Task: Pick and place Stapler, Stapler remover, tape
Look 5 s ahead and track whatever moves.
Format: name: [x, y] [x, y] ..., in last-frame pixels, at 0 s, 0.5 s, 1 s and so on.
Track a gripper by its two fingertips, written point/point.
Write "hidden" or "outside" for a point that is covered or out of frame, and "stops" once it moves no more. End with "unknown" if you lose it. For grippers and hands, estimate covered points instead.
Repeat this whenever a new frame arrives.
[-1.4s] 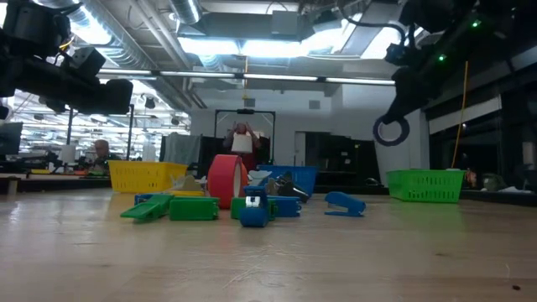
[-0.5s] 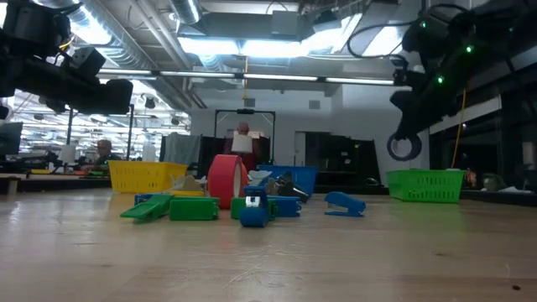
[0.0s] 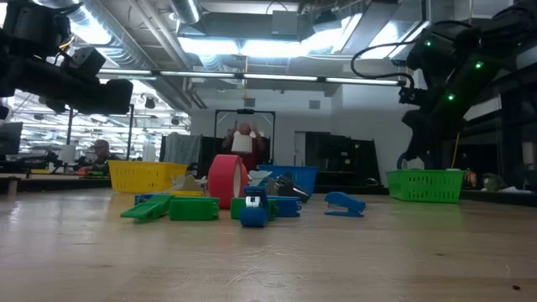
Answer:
dark blue tape roll: [413, 166] [413, 173] [413, 181] stops
robot's right gripper: [414, 155]/[418, 154] [411, 163]/[414, 160] [409, 167]/[412, 164] [407, 166]/[414, 160] [396, 155]/[403, 150] [385, 137]/[391, 133] [363, 117]/[369, 116] [330, 107]/[334, 106] [294, 99]/[291, 94] [267, 110]/[255, 96] [257, 128]/[240, 110]

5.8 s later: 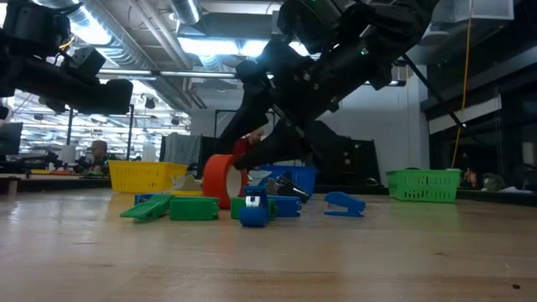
red tape roll: [222, 181] [234, 164] [246, 147] [258, 129] [306, 130] [353, 132] [387, 132] [400, 131] [412, 135] [414, 151] [416, 160]
robot's right gripper: [236, 157]/[221, 135] [227, 165]/[215, 145] [221, 152]/[220, 149] [258, 113]/[257, 112] [321, 97]/[321, 96] [365, 105]/[366, 103] [412, 125]/[414, 124] [434, 113]/[435, 112] [421, 128]/[423, 127] [426, 141]/[430, 140] [425, 147]/[431, 144]

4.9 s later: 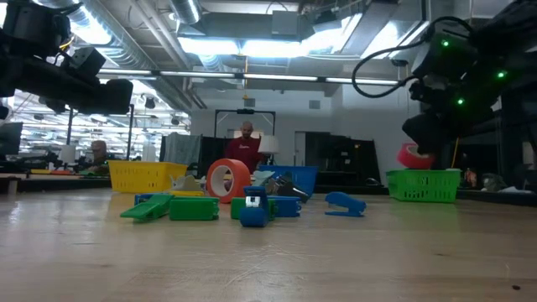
red tape roll: [416, 157] [417, 174] [417, 180] stops
robot's right gripper: [425, 147]/[430, 145] [415, 146]/[428, 141] [389, 125]/[395, 127] [359, 73]/[355, 85] [348, 68]/[346, 79] [327, 80]/[322, 89] [281, 91]/[282, 98] [231, 110]/[239, 117] [231, 143]/[243, 145] [231, 144]/[243, 147] [232, 164]/[244, 165]

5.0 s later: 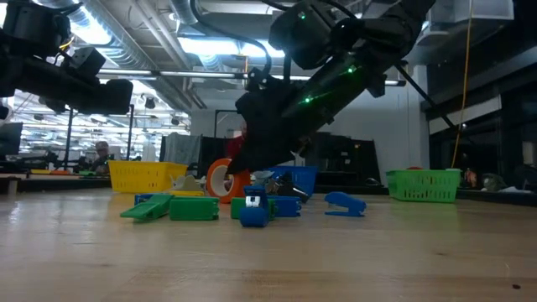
orange tape roll: [228, 180] [231, 167] [254, 139] [309, 109] [383, 118] [424, 137] [437, 148] [440, 154] [441, 172] [441, 183] [441, 183]
robot's right gripper: [231, 164]/[244, 165] [235, 164]/[241, 164] [257, 108]/[262, 111] [325, 90]/[330, 94] [391, 103]/[399, 106] [433, 125]/[442, 125] [444, 139]/[456, 140] [445, 143]/[457, 144] [441, 145]/[459, 147] [438, 145]/[461, 147] [442, 151]/[466, 154]

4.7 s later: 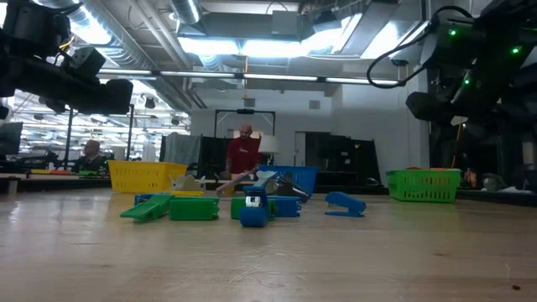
robot's right gripper: [438, 145]/[462, 147] [441, 153]/[466, 157] [376, 104]/[381, 118] [398, 34]/[375, 56] [419, 50]/[394, 74] [449, 76]/[419, 97] [470, 67]/[436, 86] [452, 63]/[428, 82] [438, 67]/[422, 82] stops

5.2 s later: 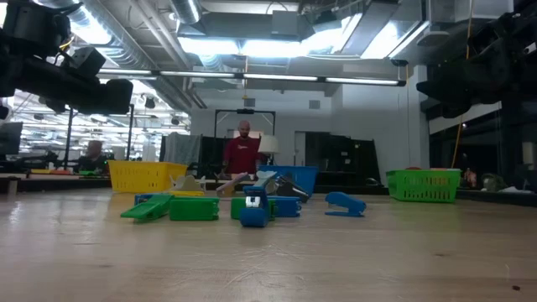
robot's left gripper: [127, 111]/[127, 111] [127, 111]/[127, 111] [127, 111]/[127, 111] [127, 111]/[127, 111] [127, 111]/[127, 111] [146, 106]/[146, 106] [155, 93]/[155, 93] [164, 67]/[164, 67] [196, 71]/[196, 71] [213, 58]/[213, 58] [214, 65]/[214, 65]

